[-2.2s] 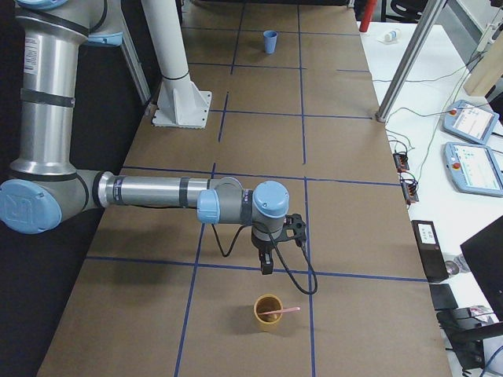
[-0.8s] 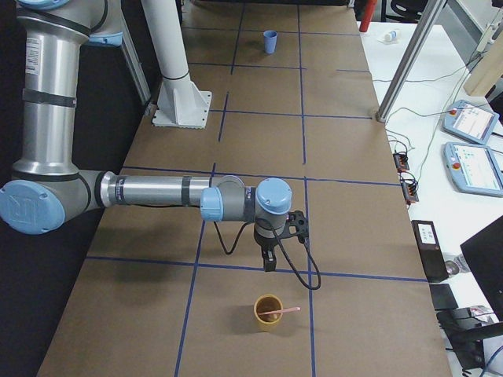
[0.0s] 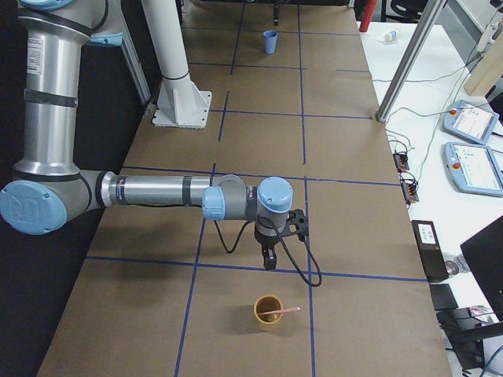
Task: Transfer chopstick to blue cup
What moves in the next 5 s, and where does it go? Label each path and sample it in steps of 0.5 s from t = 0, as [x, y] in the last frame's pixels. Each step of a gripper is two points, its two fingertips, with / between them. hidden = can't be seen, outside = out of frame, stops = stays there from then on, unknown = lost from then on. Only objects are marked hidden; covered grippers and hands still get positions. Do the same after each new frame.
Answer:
blue cup: [270, 42] [270, 42] [270, 42] [272, 42] [274, 43] [275, 62] [276, 83] [276, 97] [276, 99] stops
robot's left gripper: [276, 22]/[275, 28] [270, 29]/[270, 36] [269, 33]/[269, 39] [270, 38]/[270, 39] [273, 39]/[273, 39] [279, 51]/[279, 51] [275, 80]/[276, 80] [276, 95]/[276, 95] [274, 98]/[274, 99] [275, 87]/[276, 95] [287, 49]/[285, 58]
robot's right gripper: [262, 238]/[267, 265] [262, 239]/[267, 265] [263, 239]/[268, 265] [263, 238]/[268, 265] [265, 238]/[270, 264] [265, 238]/[270, 264] [265, 237]/[270, 263] [267, 236]/[271, 262] [267, 236]/[271, 262] [270, 233]/[274, 259] [271, 232]/[276, 258]

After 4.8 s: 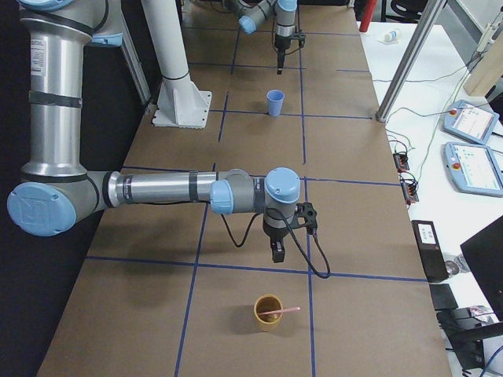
pink chopstick: [279, 312] [279, 312] [279, 312] [279, 312] [279, 312] [279, 312] [280, 311] [280, 310] [283, 304] [286, 295] [289, 286]
robot's left gripper: [280, 65]/[280, 73] [297, 26]/[293, 34] [289, 4]/[286, 10] [283, 2]/[281, 8] stops
robot's right gripper: [272, 232]/[276, 258] [268, 236]/[272, 263] [262, 246]/[263, 273] [266, 257]/[262, 286] [277, 281]/[270, 311] [285, 289]/[278, 319] [291, 295]/[286, 321] [289, 309]/[289, 312] [295, 309]/[294, 312] [293, 305]/[293, 308] [303, 286]/[302, 290]

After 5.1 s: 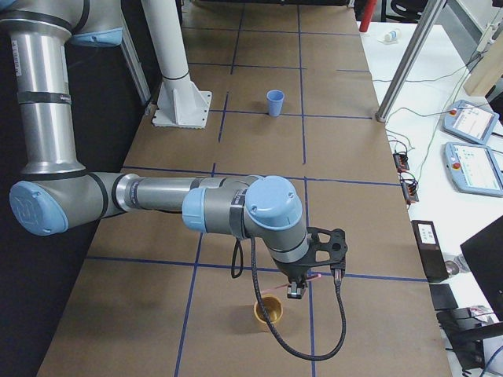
pink chopstick: [290, 284] [294, 253] [298, 215] [300, 163] [299, 117] [298, 94] [296, 88] [293, 83] [288, 89] [284, 93] [283, 95]
robot's right gripper: [304, 282]/[304, 286] [308, 256]/[308, 259] [311, 214]/[312, 216] [312, 160]/[312, 162] [307, 111]/[306, 112] [304, 86]/[303, 87] [299, 83]/[298, 84] [296, 86]/[295, 87] [291, 90]/[290, 91] [288, 92]/[287, 93] [290, 90]/[286, 96]

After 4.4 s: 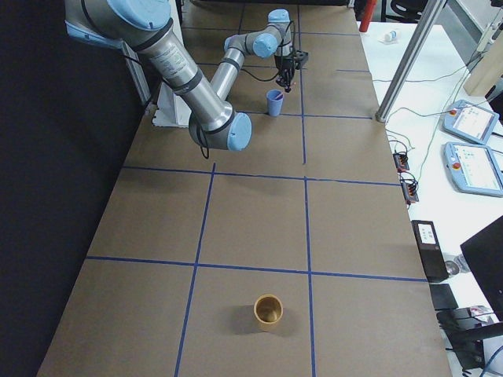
robot's right gripper: [289, 91]/[287, 93] [289, 92]/[286, 95] [295, 83]/[288, 94] [308, 89]/[303, 103] [324, 122]/[325, 139] [316, 175]/[322, 197] [284, 225]/[291, 251] [258, 241]/[261, 269] stops

